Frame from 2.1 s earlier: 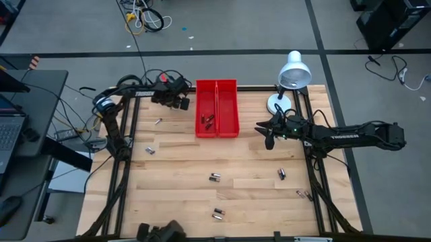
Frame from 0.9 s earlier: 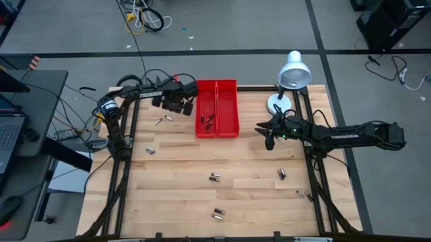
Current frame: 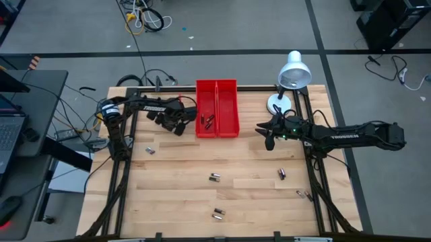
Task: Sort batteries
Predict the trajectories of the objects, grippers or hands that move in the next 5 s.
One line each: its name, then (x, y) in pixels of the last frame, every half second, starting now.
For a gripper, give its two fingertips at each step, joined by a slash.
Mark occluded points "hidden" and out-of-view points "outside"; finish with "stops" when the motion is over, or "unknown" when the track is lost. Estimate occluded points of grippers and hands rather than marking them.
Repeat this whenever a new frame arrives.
slim battery: hidden hidden (158, 121) (158, 121) (158, 121) hidden hidden hidden hidden (232, 112) (232, 112)
robot's left gripper: (160, 123)/(164, 125) (159, 118)/(162, 121) (160, 119)/(162, 120) (151, 120)/(156, 124) (155, 121)/(162, 126) (159, 126)/(162, 128) (160, 125)/(161, 126) (195, 104)/(196, 105) (219, 97)/(220, 97) (226, 91)/(228, 93) (206, 75)/(209, 78)

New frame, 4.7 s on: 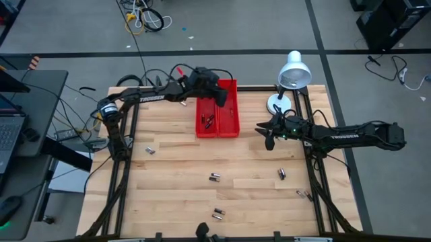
robot's left gripper: (225, 90)/(227, 92) (193, 77)/(197, 79) (185, 84)/(188, 85) (188, 86)/(191, 87) (188, 84)/(191, 86) (190, 90)/(191, 91) (189, 92)/(190, 93) (188, 100)/(189, 101) (185, 98)/(186, 99) (183, 96)/(186, 96) (182, 95)/(184, 94)

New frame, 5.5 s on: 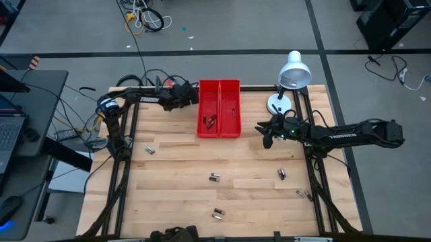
silver and black battery: hidden hidden hidden (215, 94) (218, 95) hidden hidden (229, 121) stops
robot's left gripper: (183, 101)/(186, 100) (180, 102)/(182, 102) (176, 100)/(177, 101) (203, 92)/(204, 92) (218, 99)/(219, 100) (224, 107)/(227, 109) (202, 108)/(206, 112) (169, 132)/(175, 135) (152, 146)/(160, 145) stops

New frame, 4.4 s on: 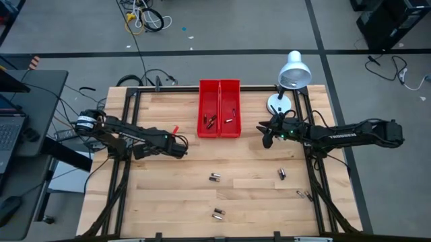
robot's left gripper: (149, 148)/(157, 146) (149, 149)/(157, 146) (155, 152)/(162, 148) (153, 143)/(162, 142) (163, 149)/(170, 152) (165, 152)/(172, 155) (171, 154)/(179, 155) (169, 159)/(176, 158) (171, 157)/(172, 157) (176, 136)/(177, 136) (219, 100)/(220, 101)

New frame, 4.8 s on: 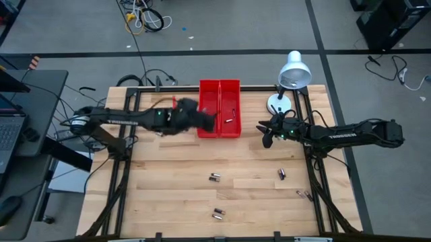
silver and black battery: (159, 134) (163, 128) (166, 123) (169, 120) hidden hidden hidden hidden hidden hidden hidden
robot's left gripper: (202, 113)/(204, 113) (229, 98)/(230, 99) (228, 99)/(232, 101) (224, 98)/(229, 101) (191, 92)/(198, 94) (173, 92)/(180, 93) (172, 90)/(178, 89) (178, 89)/(184, 88) (184, 86)/(189, 87) (183, 90)/(188, 91) (181, 95)/(187, 96)

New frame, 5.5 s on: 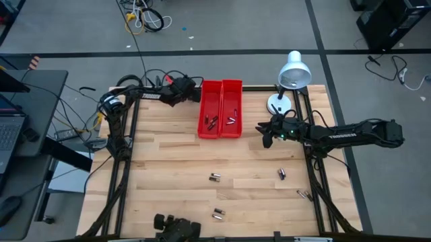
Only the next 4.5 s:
silver and black battery: hidden hidden (178, 117) (171, 126) (166, 134) hidden hidden hidden hidden hidden
robot's left gripper: (184, 92)/(190, 93) (181, 93)/(186, 93) (176, 96)/(182, 98) (166, 102)/(172, 106) (151, 128)/(154, 134) (158, 133)/(159, 139) (157, 139)/(157, 145) (158, 139)/(160, 144) (160, 142)/(160, 142) (174, 135)/(174, 136)

